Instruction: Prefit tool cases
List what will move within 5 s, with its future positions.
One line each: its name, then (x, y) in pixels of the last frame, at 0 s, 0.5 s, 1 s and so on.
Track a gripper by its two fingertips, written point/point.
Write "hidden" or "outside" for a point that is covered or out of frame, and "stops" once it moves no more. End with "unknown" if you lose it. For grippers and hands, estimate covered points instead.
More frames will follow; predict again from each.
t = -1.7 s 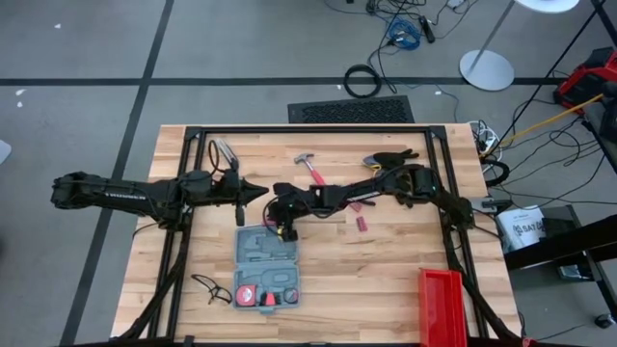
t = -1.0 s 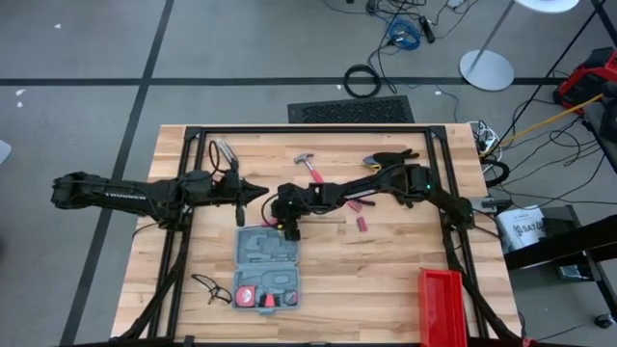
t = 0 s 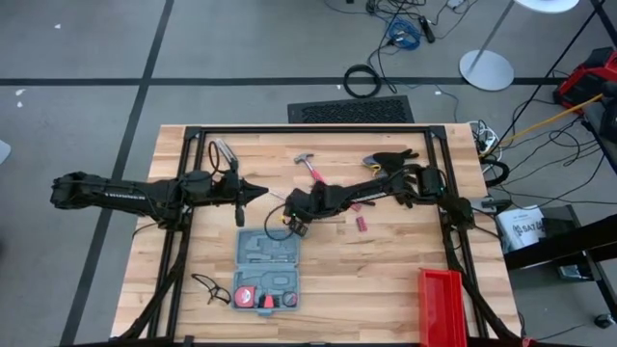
gray-blue tool case: (267, 269) (267, 269) (267, 269) (267, 269) (267, 269) (267, 264) (268, 259) (277, 244) (282, 236) stops
pink screwdriver: (288, 202) (315, 204) (326, 205) stops
black tape roll: (290, 298) (290, 298) (290, 298) (290, 298) (290, 298) (290, 293) (289, 288) (304, 266) (311, 256) stops
hex key set in pink holder: (268, 301) (268, 301) (268, 301) (268, 301) (268, 301) (268, 295) (268, 289) (283, 271) (291, 262) stops
pink tape measure: (245, 296) (245, 296) (245, 296) (245, 296) (245, 296) (245, 290) (246, 284) (261, 270) (269, 263) stops
robot's left gripper: (269, 189)/(269, 189) (269, 188)/(269, 188) (268, 189)/(268, 189) (268, 223)/(268, 223) (272, 230)/(272, 230) (281, 206)/(281, 206) (283, 193)/(283, 193) (275, 195)/(275, 195) (274, 195)/(274, 195) (277, 212)/(277, 212) (282, 228)/(282, 228)
robot's right gripper: (305, 213)/(307, 210) (332, 215)/(335, 213) (332, 217)/(342, 208) (336, 207)/(340, 204) (312, 237)/(312, 237) (303, 233)/(303, 233) (290, 236)/(290, 236) (293, 213)/(293, 213) (294, 204)/(294, 204) (297, 224)/(297, 224) (308, 247)/(309, 240)

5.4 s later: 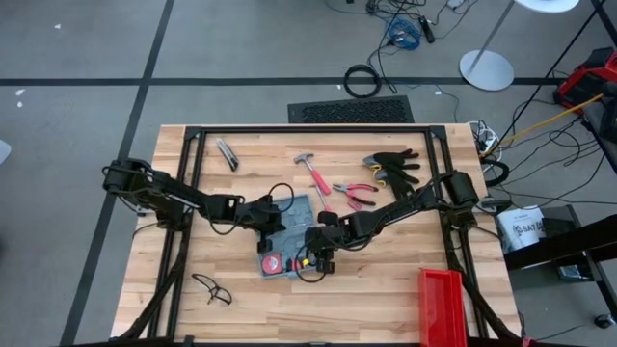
robot's right gripper: (312, 251)/(313, 244) (314, 255)/(314, 248) (315, 258)/(315, 253) (312, 256)/(312, 256) (311, 252)/(311, 252) (310, 248)/(310, 248) (332, 233)/(332, 233) (342, 241)/(342, 240) (342, 243)/(343, 236) (315, 243)/(316, 236) (293, 261)/(292, 254)

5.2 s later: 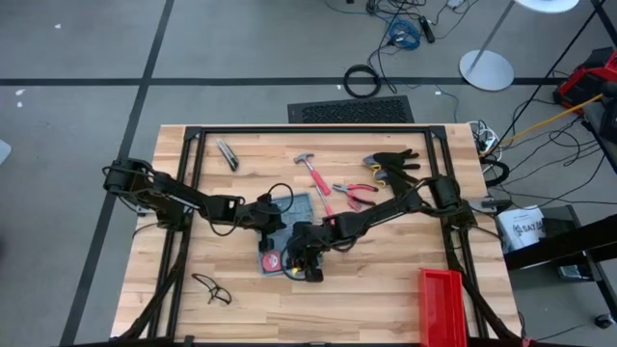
robot's left gripper: (285, 226)/(285, 226) (286, 226)/(286, 226) (286, 226)/(286, 226) (285, 226)/(285, 226) (285, 226)/(285, 226) (285, 226)/(285, 226) (285, 226)/(285, 226) (286, 226)/(286, 226) (289, 225)/(289, 225) (276, 209)/(276, 209) (261, 211)/(261, 211)
robot's right gripper: (292, 265)/(291, 259) (291, 266)/(290, 260) (289, 261)/(289, 259) (284, 259)/(284, 259) (300, 245)/(300, 245) (351, 238)/(351, 238) (359, 240)/(359, 240) (358, 241)/(359, 235) (346, 231)/(347, 224) (296, 242)/(296, 234) (286, 253)/(285, 246)

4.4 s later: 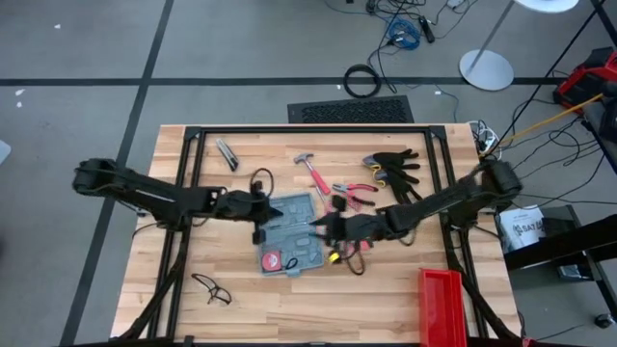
robot's left gripper: (282, 213)/(282, 213) (260, 210)/(260, 210) (266, 217)/(266, 217) (269, 220)/(269, 220) stops
robot's right gripper: (308, 234)/(308, 226) (285, 251)/(284, 244) (283, 250)/(281, 243) (281, 250)/(280, 243) (279, 252)/(278, 245) (277, 250)/(277, 247) (279, 250)/(279, 248) (274, 251)/(274, 250) (269, 250)/(269, 250) (274, 253)/(273, 249) (278, 256)/(277, 248)

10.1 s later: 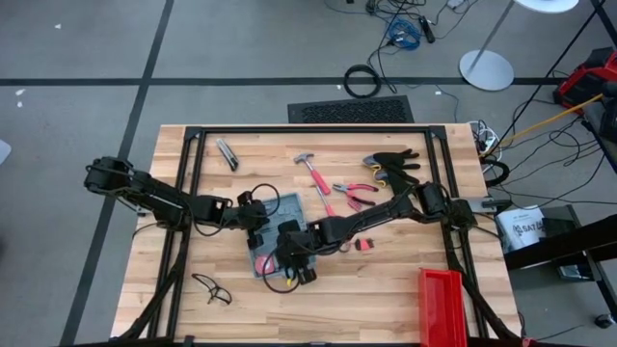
pink tape measure: (265, 264) (264, 264) (265, 264) (268, 258) (271, 251) (274, 245) hidden hidden hidden hidden hidden
robot's right gripper: (284, 262)/(283, 257) (284, 267)/(281, 258) (279, 255)/(279, 255) (277, 240)/(277, 240) (269, 236)/(269, 236) (270, 214)/(270, 214) (273, 218)/(273, 218) (310, 215)/(310, 215) (364, 221)/(364, 221) (393, 215)/(393, 215) (399, 216)/(399, 216)

